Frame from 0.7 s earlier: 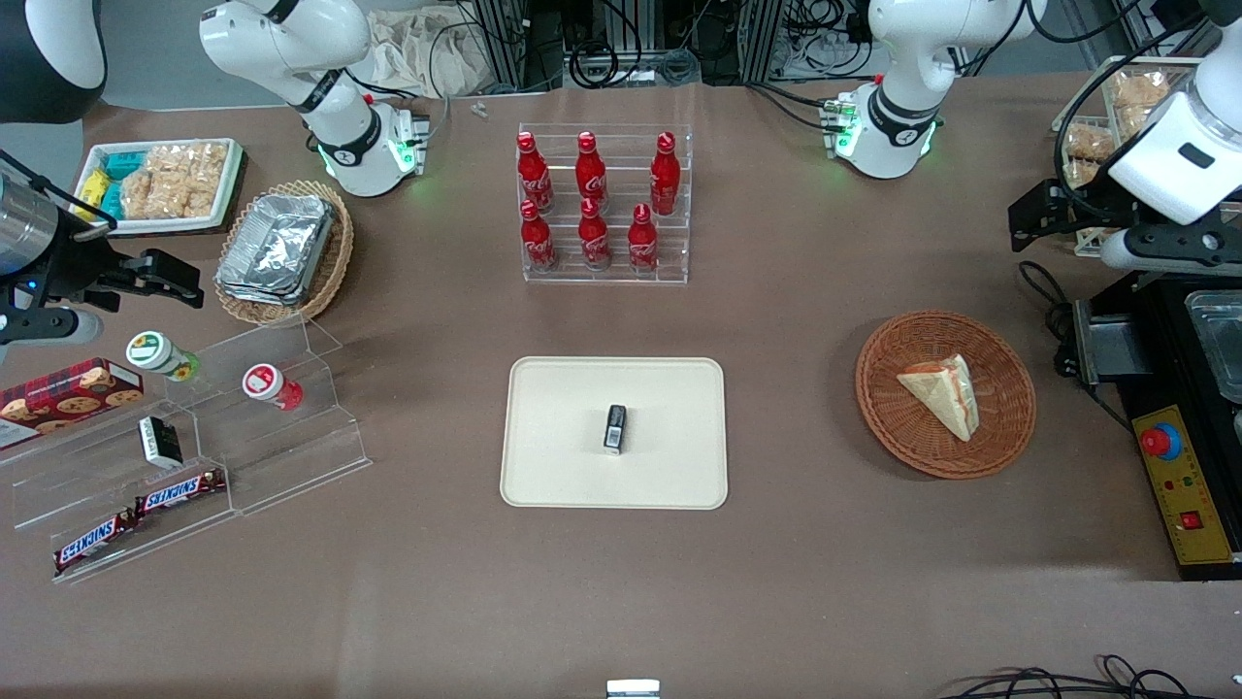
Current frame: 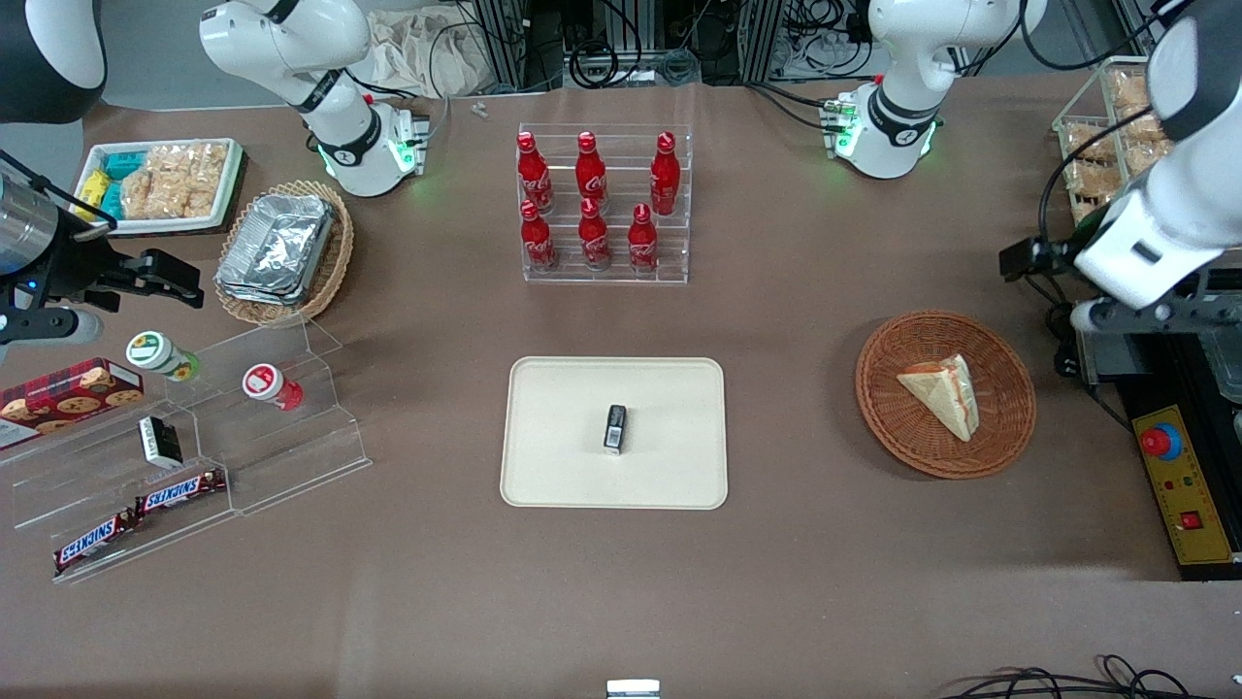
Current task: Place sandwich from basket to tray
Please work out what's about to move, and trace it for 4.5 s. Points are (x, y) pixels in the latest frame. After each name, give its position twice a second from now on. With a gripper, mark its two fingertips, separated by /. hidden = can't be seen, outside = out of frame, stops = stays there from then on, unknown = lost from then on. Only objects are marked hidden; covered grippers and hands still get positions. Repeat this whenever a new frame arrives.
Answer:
triangular wrapped sandwich: (943, 392) (943, 392) (938, 386) (926, 371) (915, 356) (780, 373) (705, 407) (694, 427) stops
right gripper: (1087, 318)/(1126, 318) (1023, 350)/(1054, 359) (976, 368)/(999, 376) (950, 365)/(968, 362) (925, 362)/(938, 347) (776, 380)/(795, 374) (694, 414)/(719, 414) (679, 433)/(713, 435) (759, 414)/(799, 416) (873, 384)/(916, 384)

